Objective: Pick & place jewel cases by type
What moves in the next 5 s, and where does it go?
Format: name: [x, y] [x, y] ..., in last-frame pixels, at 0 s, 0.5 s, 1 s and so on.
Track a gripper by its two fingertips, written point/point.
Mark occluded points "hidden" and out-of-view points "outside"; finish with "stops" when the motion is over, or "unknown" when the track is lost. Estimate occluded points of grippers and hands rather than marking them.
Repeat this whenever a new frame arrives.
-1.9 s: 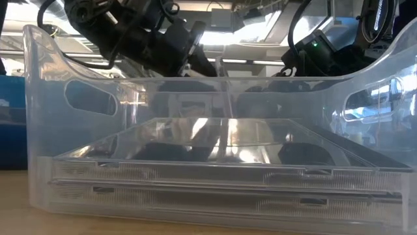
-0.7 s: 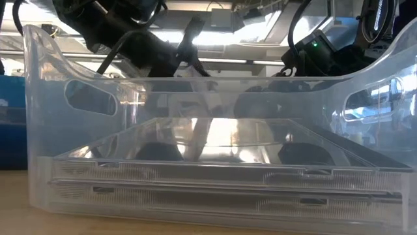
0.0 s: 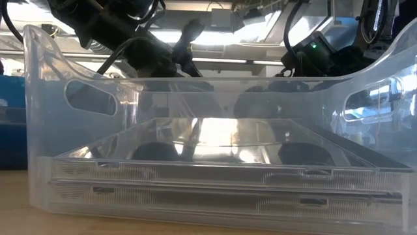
clear jewel case: [210, 110] [218, 99] [226, 55] [236, 20] [245, 6] hidden hidden hidden hidden [199, 0] [202, 0]
robot's left gripper: [209, 87]/[206, 90] [211, 75]/[209, 79] [211, 41]/[210, 46] outside/[212, 5] outside outside outside outside [195, 7]/[192, 12] [203, 19]/[201, 24] [208, 25]/[206, 30]
robot's right gripper: [257, 166]/[249, 161] [290, 142]/[277, 147] [309, 90]/[292, 110] [299, 40]/[288, 72] [282, 13]/[267, 45] [281, 6]/[264, 37] [284, 20]/[268, 47] [258, 16]/[243, 44] outside/[216, 37] outside/[209, 39] [220, 2]/[212, 31]

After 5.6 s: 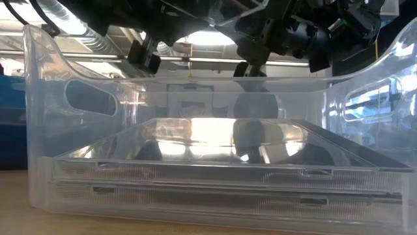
clear jewel case: [205, 0] [204, 0] [202, 1] [196, 3] [187, 7] [178, 11] [175, 15] [175, 23] hidden hidden [203, 0]
robot's left gripper: [209, 15]/[207, 21] [210, 16]/[208, 21] [211, 12]/[210, 18] [211, 10]/[208, 21] [212, 16]/[209, 27] [213, 22]/[209, 31] [213, 28]/[210, 36] outside outside [156, 0]/outside outside
robot's right gripper: [221, 4]/[214, 25] [220, 1]/[214, 21] [219, 6]/[215, 17] [219, 6]/[215, 18] [219, 9]/[216, 19] [219, 9]/[217, 17] [218, 11]/[215, 19] [217, 15]/[215, 22] outside outside outside

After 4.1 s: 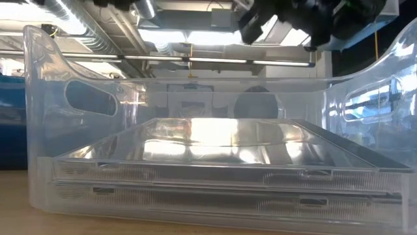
clear jewel case: hidden hidden [202, 0] [197, 0] [195, 2] [195, 3] [195, 4] [205, 7] [215, 7] [251, 23] [235, 69]
robot's left gripper: outside [157, 0]/outside outside outside [162, 1]/outside [163, 5]/[162, 3] [163, 5]/[162, 2] [168, 7]/[166, 4] outside [180, 7]/outside [173, 44]/[170, 32]
robot's right gripper: outside outside outside outside outside outside [233, 11]/[230, 18] [269, 33]/[266, 42] [272, 36]/[270, 44] [281, 49]/[278, 57] [284, 54]/[281, 61]

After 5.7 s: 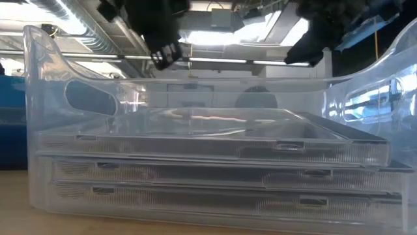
robot's left gripper: [179, 33]/[176, 22] [145, 40]/[142, 36] [130, 44]/[127, 41] [123, 57]/[122, 54] [119, 54]/[118, 52] [112, 38]/[109, 35] stops
robot's right gripper: [286, 55]/[284, 61] [319, 60]/[314, 66] [320, 66]/[316, 71] [323, 62]/[320, 67] [320, 64]/[318, 69] [321, 51]/[319, 56] [322, 63]/[320, 68] stops

